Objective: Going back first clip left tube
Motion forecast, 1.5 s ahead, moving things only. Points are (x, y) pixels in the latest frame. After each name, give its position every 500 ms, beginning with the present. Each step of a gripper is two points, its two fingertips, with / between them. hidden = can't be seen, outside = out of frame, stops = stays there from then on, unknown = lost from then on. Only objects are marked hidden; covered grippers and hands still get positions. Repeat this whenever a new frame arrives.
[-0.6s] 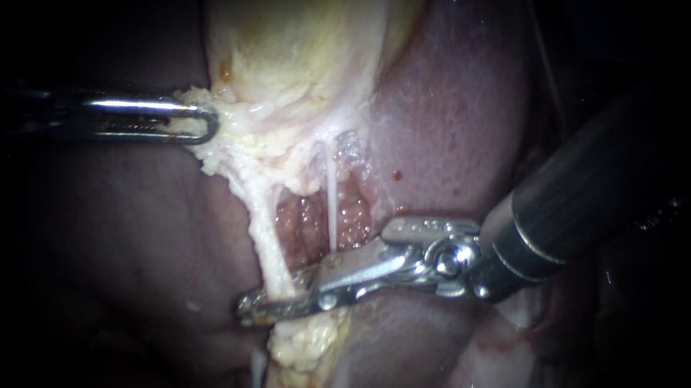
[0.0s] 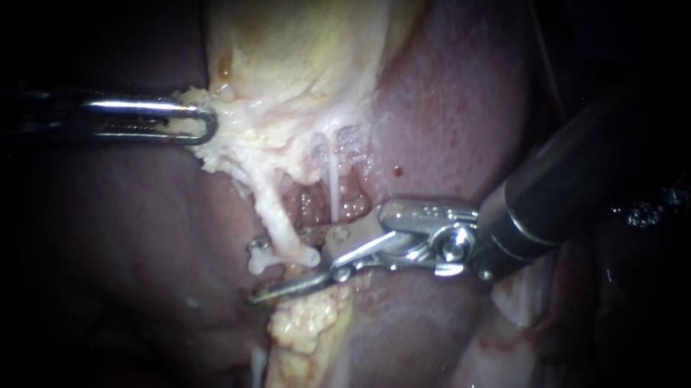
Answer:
white surgical clip: (281, 258) (278, 265) (279, 267) (294, 272)
yellowish gallbladder: (300, 74) (300, 74) (299, 75) (314, 80)
thick white tube (cystic duct): (278, 226) (272, 226) (273, 230) (293, 234)
left gripper: (215, 121)/(212, 131) (216, 122)/(213, 133) (215, 123)/(212, 134) (247, 142)/(244, 153)
right gripper: (253, 247)/(252, 299) (287, 217)/(270, 275) (377, 185)/(375, 253) (404, 183)/(404, 252)

